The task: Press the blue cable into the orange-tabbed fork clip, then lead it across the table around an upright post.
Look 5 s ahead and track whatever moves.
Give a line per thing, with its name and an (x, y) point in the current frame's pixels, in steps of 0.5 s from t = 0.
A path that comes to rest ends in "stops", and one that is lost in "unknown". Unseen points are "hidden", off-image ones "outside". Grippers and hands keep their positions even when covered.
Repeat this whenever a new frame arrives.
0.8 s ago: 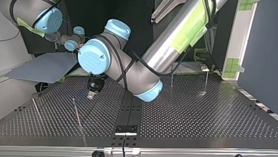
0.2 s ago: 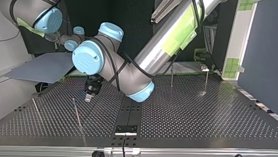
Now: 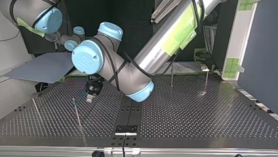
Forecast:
robot's left gripper: (92, 97) (92, 97) (92, 96) (92, 98) (92, 98) (100, 97) (112, 92) (119, 85) (122, 78) (124, 70) (129, 63)

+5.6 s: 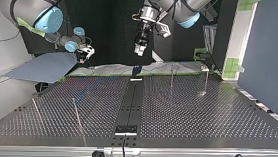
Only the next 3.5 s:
robot's left gripper: (138, 54) (147, 45) (151, 38) stops

